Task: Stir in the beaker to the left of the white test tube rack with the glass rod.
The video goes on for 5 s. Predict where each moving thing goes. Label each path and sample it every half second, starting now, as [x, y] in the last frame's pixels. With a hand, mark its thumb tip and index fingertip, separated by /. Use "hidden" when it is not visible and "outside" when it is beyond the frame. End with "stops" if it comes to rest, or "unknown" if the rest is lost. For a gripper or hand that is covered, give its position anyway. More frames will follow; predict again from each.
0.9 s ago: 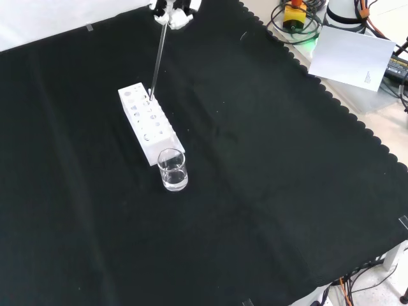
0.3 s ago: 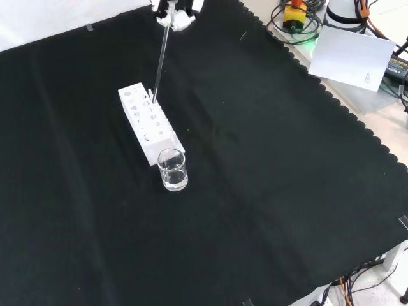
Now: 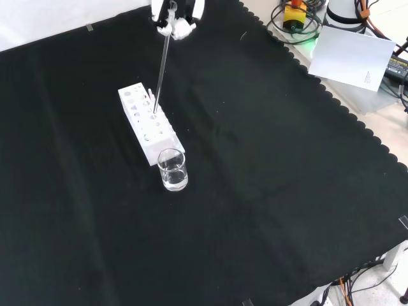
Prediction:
glass stirring rod: [164, 61] [175, 87] [183, 99] [180, 102] [173, 110] [174, 122] [172, 130] [169, 137] [174, 127] [183, 131] [172, 140]
white five-fingered robot hand: [176, 32]/[164, 31] [188, 54]/[177, 54] [196, 66]/[185, 66] [192, 68]/[181, 69] [184, 78]/[173, 79] [183, 92]/[173, 95] [180, 101]/[170, 104] [177, 109]/[166, 112] [181, 99]/[171, 102] [193, 103]/[182, 106] [180, 114]/[170, 118]

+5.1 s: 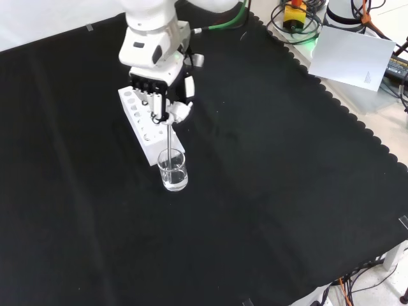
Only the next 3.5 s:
glass stirring rod: [170, 142] [163, 135] [171, 126] [175, 133] [164, 136] [165, 129] [176, 126] [180, 129]
white five-fingered robot hand: [177, 116]/[167, 120] [169, 106]/[159, 110] [180, 98]/[170, 101] [183, 104]/[173, 108] [170, 109]/[160, 113] [170, 101]/[160, 104] [182, 97]/[172, 101] [187, 100]/[177, 104]

